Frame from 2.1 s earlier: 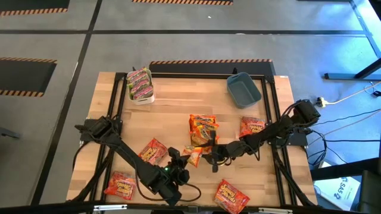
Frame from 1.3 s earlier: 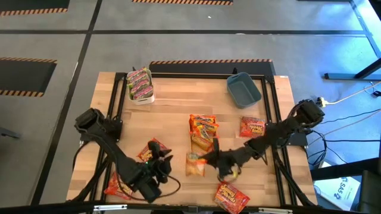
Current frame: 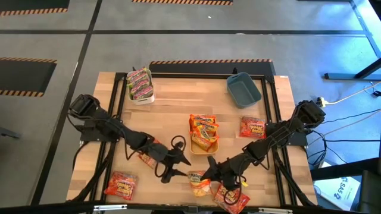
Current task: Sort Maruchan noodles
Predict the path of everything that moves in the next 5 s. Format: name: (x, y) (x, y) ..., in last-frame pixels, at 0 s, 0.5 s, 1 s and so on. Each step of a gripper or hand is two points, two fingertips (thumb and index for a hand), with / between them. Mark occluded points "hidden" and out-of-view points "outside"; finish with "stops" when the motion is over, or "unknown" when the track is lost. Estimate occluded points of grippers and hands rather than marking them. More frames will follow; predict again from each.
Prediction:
orange noodle packet: (199, 183) (197, 180) (196, 177) (198, 167) (202, 148) (205, 140) (205, 144) stops
robot's left gripper: (190, 166)/(187, 175) (192, 170)/(188, 179) (192, 170)/(190, 174) (193, 165)/(193, 167) (198, 138)/(198, 140) (197, 136)/(197, 137) (198, 144)/(198, 146) (197, 144)/(196, 146) (198, 145)/(197, 148) (187, 151)/(186, 156) (184, 155)/(184, 160)
robot's right gripper: (202, 181)/(201, 180) (198, 174)/(197, 174) (196, 169)/(195, 168) (205, 160)/(203, 150) (224, 151)/(225, 140) (227, 141)/(229, 135) (219, 141)/(220, 136) (204, 141)/(204, 141) (209, 145)/(209, 145) (209, 146)/(209, 146) (220, 147)/(220, 147)

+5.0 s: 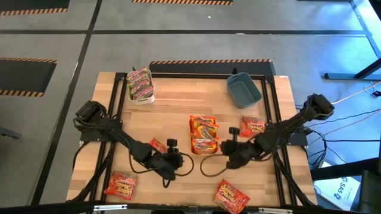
red noodle packet: (253, 128) (253, 128) (253, 128) (253, 128) (253, 128) (253, 128) (253, 128) (252, 128) (246, 131) (240, 133) (239, 134)
robot's left gripper: (184, 155)/(184, 160) (186, 155)/(185, 160) (184, 152)/(184, 157) (184, 153)/(184, 158) (184, 153)/(184, 158) (184, 153)/(184, 158) (184, 153)/(184, 158) (185, 152)/(185, 157) (186, 153)/(186, 158) (186, 153)/(186, 158) (187, 148)/(188, 153)
robot's right gripper: (220, 147)/(220, 147) (221, 147)/(221, 147) (219, 136)/(219, 136) (221, 96)/(221, 96) (226, 86)/(226, 86) (232, 82)/(232, 82) (243, 104)/(243, 103) (249, 132)/(255, 125) (242, 137)/(248, 129) (227, 140)/(230, 132) (214, 145)/(216, 136)

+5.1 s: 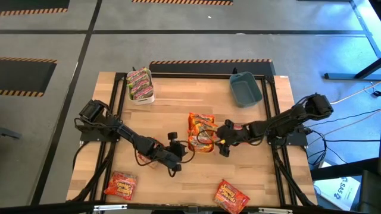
orange noodle packet: (201, 144) (196, 125) (196, 125) (196, 125) (196, 125) (196, 125) (198, 124) (199, 125) (198, 126) (197, 124) (195, 120)
yellow bin of orange packets: (201, 134) (196, 117) (196, 117) (196, 117) (196, 117) (197, 117) (197, 116) (196, 119) (195, 119) (194, 118) (194, 113)
red noodle packet: (239, 134) (239, 134) (238, 134) (232, 137) (221, 142) (216, 144) stops
robot's left gripper: (187, 147)/(188, 152) (184, 131)/(185, 135) (182, 148)/(182, 153) (187, 150)/(187, 156) (189, 150)/(190, 156) (195, 145)/(196, 149) (199, 139)/(200, 144) (199, 151)/(199, 155) (198, 148)/(199, 153) (194, 139)/(196, 143) (192, 140)/(194, 144)
robot's right gripper: (213, 143)/(215, 133) (210, 126)/(214, 117) (233, 136)/(238, 127) (229, 148)/(233, 140) (215, 158)/(216, 148) (228, 140)/(233, 132) (225, 142)/(229, 133) (221, 133)/(226, 124) (232, 151)/(235, 141) stops

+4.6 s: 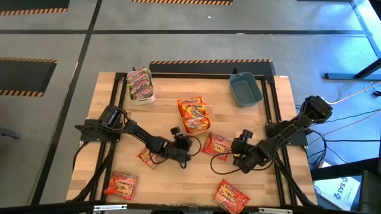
red noodle packet: (217, 146) (217, 146) (216, 145) (214, 146) (216, 146) (215, 145) (215, 144) (214, 146) (212, 152) (211, 158) (209, 162)
robot's left gripper: (191, 137)/(193, 141) (191, 136)/(193, 140) (198, 144)/(199, 148) (203, 156)/(202, 161) (202, 153)/(202, 158) (202, 142)/(203, 147) (202, 146)/(203, 151) (202, 147)/(203, 152) (201, 151)/(201, 156) (200, 152)/(199, 158) (205, 151)/(204, 162)
robot's right gripper: (231, 149)/(234, 140) (229, 149)/(233, 139) (227, 144)/(231, 134) (220, 133)/(224, 124) (228, 158)/(228, 147) (223, 154)/(221, 146) (220, 147)/(219, 139) (219, 144)/(219, 141) (221, 149)/(221, 149) (220, 158)/(220, 158) (217, 164)/(217, 164)

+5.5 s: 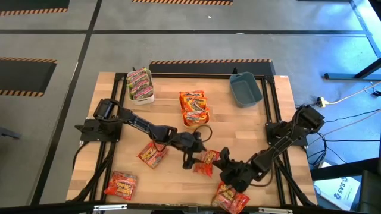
red noodle packet: (207, 162) (204, 158) (203, 155) (197, 155) (196, 155) (201, 155) (203, 156) (207, 155) (209, 152) (211, 151) (214, 150)
robot's left gripper: (207, 152)/(204, 162) (203, 153)/(201, 163) (204, 151)/(203, 156) (199, 155)/(199, 160) (183, 153)/(183, 158) (190, 156)/(190, 161) (191, 156)/(191, 161) (195, 154)/(195, 159) (199, 153)/(199, 158) (203, 153)/(203, 158) (202, 154)/(202, 159)
robot's right gripper: (213, 163)/(213, 163) (209, 158)/(209, 157) (222, 158)/(221, 150) (218, 154)/(219, 147) (211, 164)/(212, 156) (209, 164)/(212, 152) (215, 164)/(219, 154) (212, 158)/(216, 150) (209, 155)/(213, 147) (207, 156)/(210, 148) (210, 155)/(211, 151)

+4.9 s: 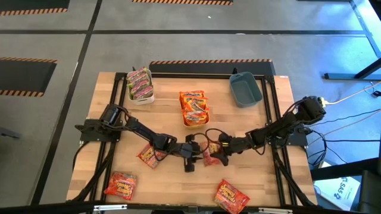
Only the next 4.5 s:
red noodle packet: (213, 153) (221, 135) (238, 89) (243, 80) (247, 79) (251, 78) (250, 77) (249, 78) (249, 80) (249, 82)
human hand: outside outside outside outside (276, 210)/(283, 205) (273, 199)/(282, 195) (274, 197)/(284, 188) (274, 198)/(283, 190) (276, 200)/(285, 191) (279, 204)/(287, 194)
robot's left gripper: (203, 153)/(203, 158) (191, 155)/(190, 160) (190, 156)/(189, 161) (191, 153)/(190, 158) (192, 147)/(191, 152) stops
robot's right gripper: (210, 156)/(211, 151) (218, 139)/(220, 135) (237, 93)/(240, 88) (244, 84)/(245, 80) (250, 84)/(251, 81) (249, 81)/(250, 78) (252, 77)/(254, 70) (249, 79)/(252, 72) (249, 78)/(253, 69) (250, 80)/(255, 70)

